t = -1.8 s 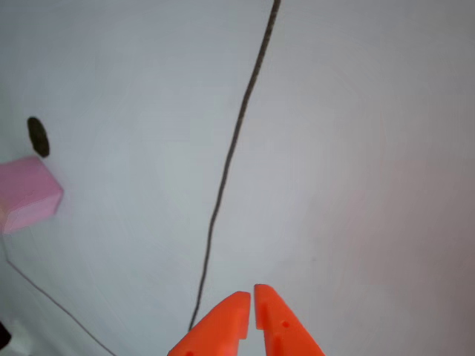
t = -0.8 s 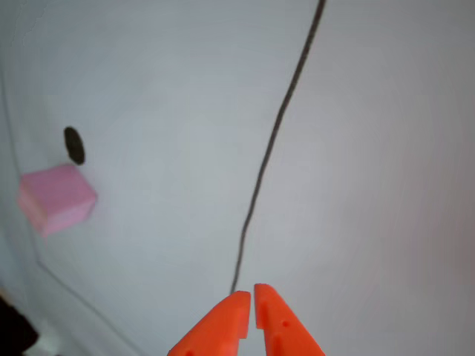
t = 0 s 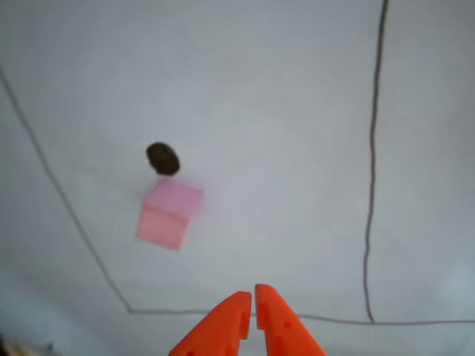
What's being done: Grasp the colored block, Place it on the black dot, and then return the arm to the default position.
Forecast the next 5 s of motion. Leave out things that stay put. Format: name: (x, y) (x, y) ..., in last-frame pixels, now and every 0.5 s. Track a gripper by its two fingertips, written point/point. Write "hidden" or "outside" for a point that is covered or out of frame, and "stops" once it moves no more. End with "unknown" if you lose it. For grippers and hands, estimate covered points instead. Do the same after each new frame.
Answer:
pink block: (169, 214) (232, 196) (295, 177) (270, 190) (243, 230) (263, 220) (265, 215) (259, 227) (217, 244) (165, 263) (151, 294)
orange gripper: (247, 293)/(260, 286) (247, 293)/(260, 286) (246, 294)/(260, 286) (246, 294)/(260, 286) (246, 294)/(260, 286) (246, 293)/(260, 286) (246, 294)/(260, 286) (242, 293)/(259, 286) (144, 309)/(259, 287) (24, 330)/(259, 287) (13, 319)/(259, 287)

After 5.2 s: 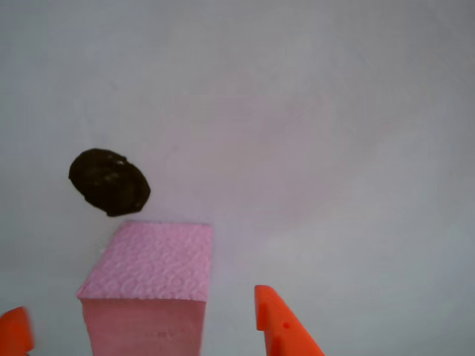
pink block: (148, 298) (209, 300) (221, 300) (221, 300) (221, 300) (222, 300) (222, 300) (222, 300) (214, 305) (201, 314) (183, 281)
orange gripper: (22, 309)/(260, 286) (154, 286)/(262, 287) (177, 287)/(265, 287) (177, 287)/(265, 287) (177, 287)/(265, 287) (177, 288)/(265, 288) (177, 288)/(265, 288) (177, 288)/(265, 288) (148, 289)/(263, 288) (101, 291)/(260, 287) (21, 308)/(259, 285)

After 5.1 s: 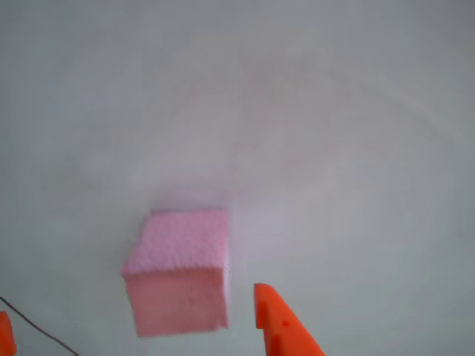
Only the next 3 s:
pink block: (180, 273) (200, 183) (220, 129) (201, 140) (211, 162) (156, 164) (67, 162)
orange gripper: (3, 312)/(259, 285) (112, 298)/(260, 284) (237, 291)/(259, 286) (245, 294)/(259, 287) stops

